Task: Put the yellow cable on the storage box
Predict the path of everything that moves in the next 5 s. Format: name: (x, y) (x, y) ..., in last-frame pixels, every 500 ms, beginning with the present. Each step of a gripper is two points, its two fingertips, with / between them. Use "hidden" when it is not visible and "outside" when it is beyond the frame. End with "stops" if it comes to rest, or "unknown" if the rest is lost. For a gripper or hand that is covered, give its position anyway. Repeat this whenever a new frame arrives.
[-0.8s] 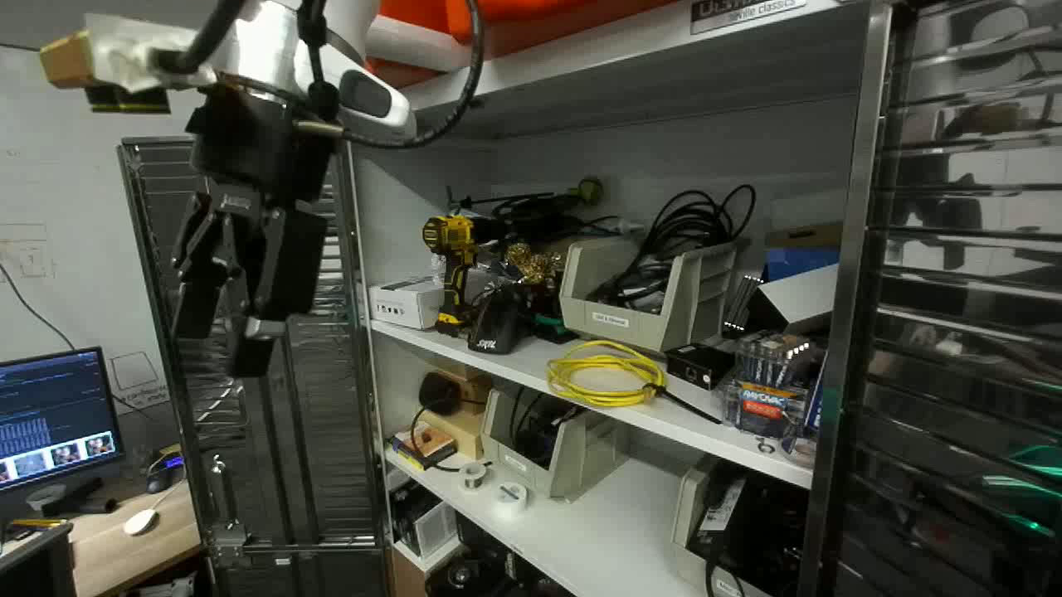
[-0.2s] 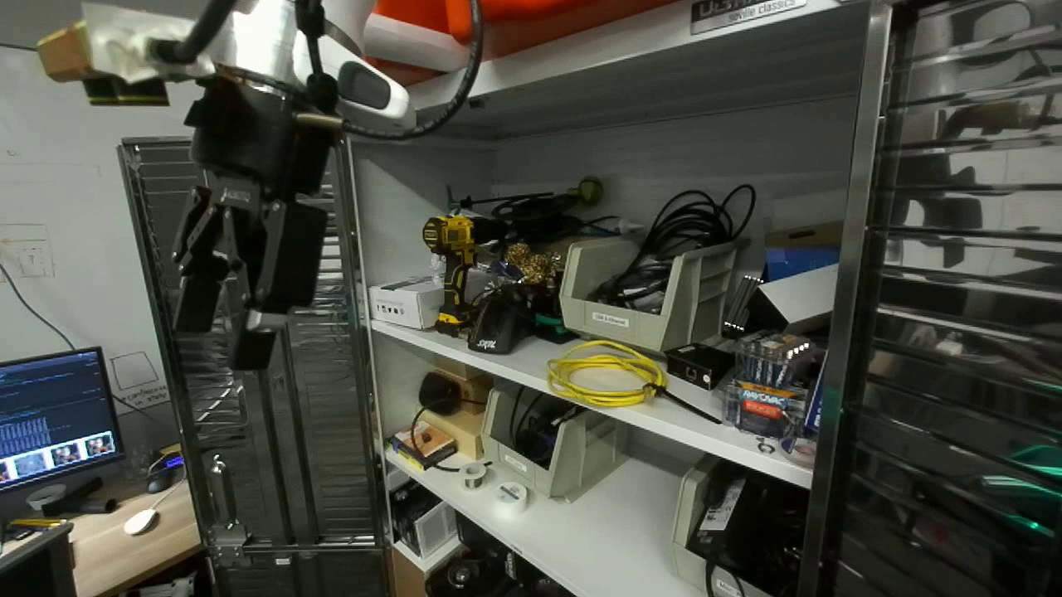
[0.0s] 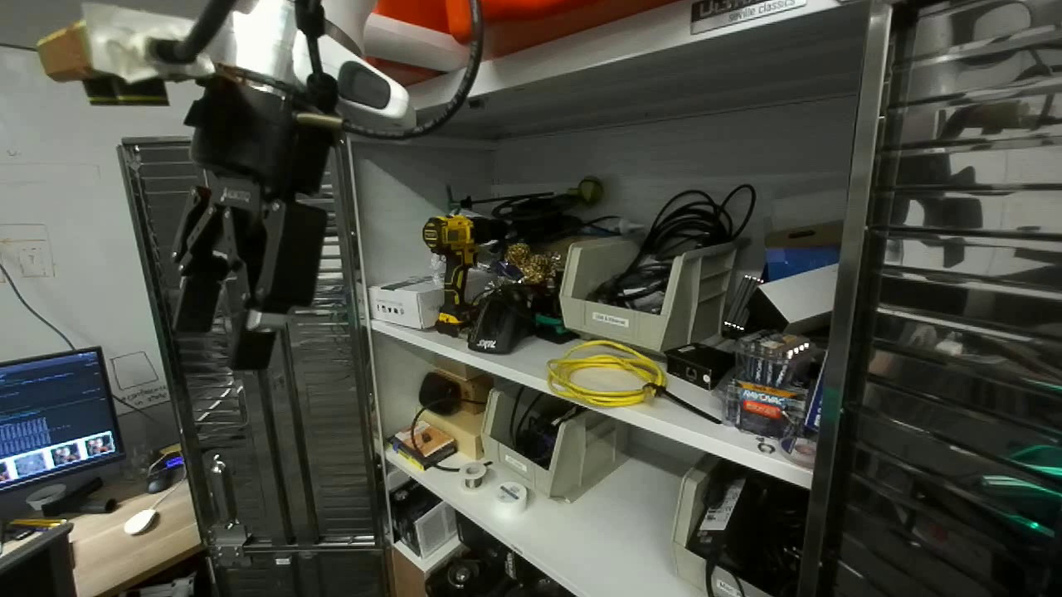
coiled yellow cable: (607, 375) (607, 375) (607, 375) (607, 375) (607, 375) (607, 375) (607, 375) (606, 377) (605, 378) (601, 375) (587, 351)
gripper: (251, 367)/(198, 333) (251, 367)/(199, 333) (312, 410)/(261, 373) (428, 469)/(386, 428) (506, 449)/(480, 408) (574, 420)/(558, 378) (605, 413)/(594, 372) (607, 417)/(599, 377) (605, 421)/(599, 391) (589, 420)/(587, 409) (588, 380)/(587, 375)

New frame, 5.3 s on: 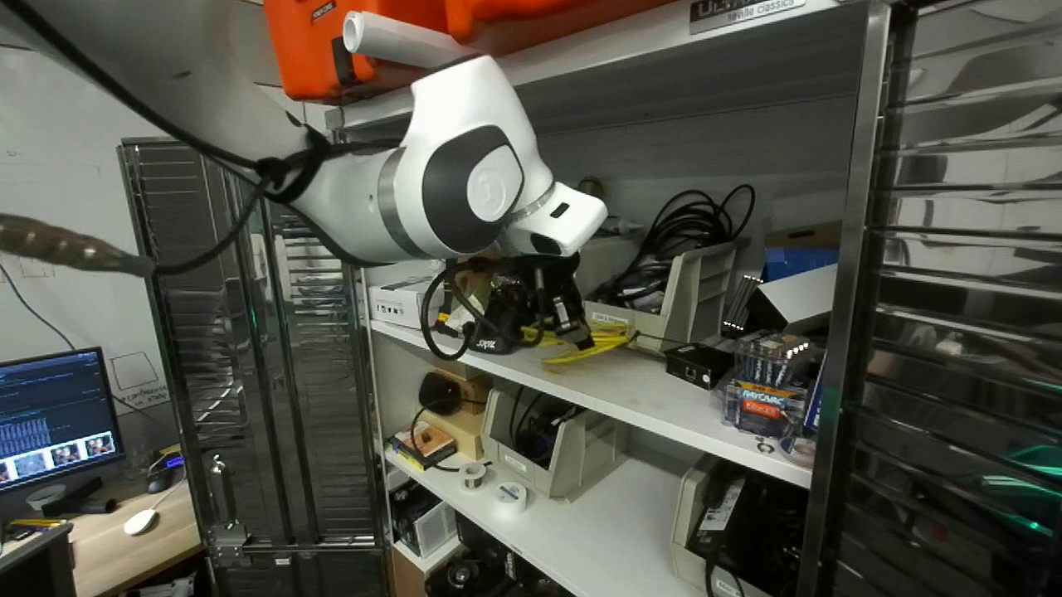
coiled yellow cable: (579, 338) (569, 306) (609, 222) (605, 252) (621, 252) (657, 243) (650, 257) (646, 267) stops
gripper: (587, 348)/(586, 343) (574, 321)/(573, 317) (619, 231)/(617, 227) (611, 260)/(609, 256) (628, 246)/(626, 243) (667, 247)/(665, 244) (657, 276)/(655, 273) (656, 256)/(639, 235) (614, 312)/(593, 276) (533, 342)/(520, 304) (479, 340)/(464, 301)

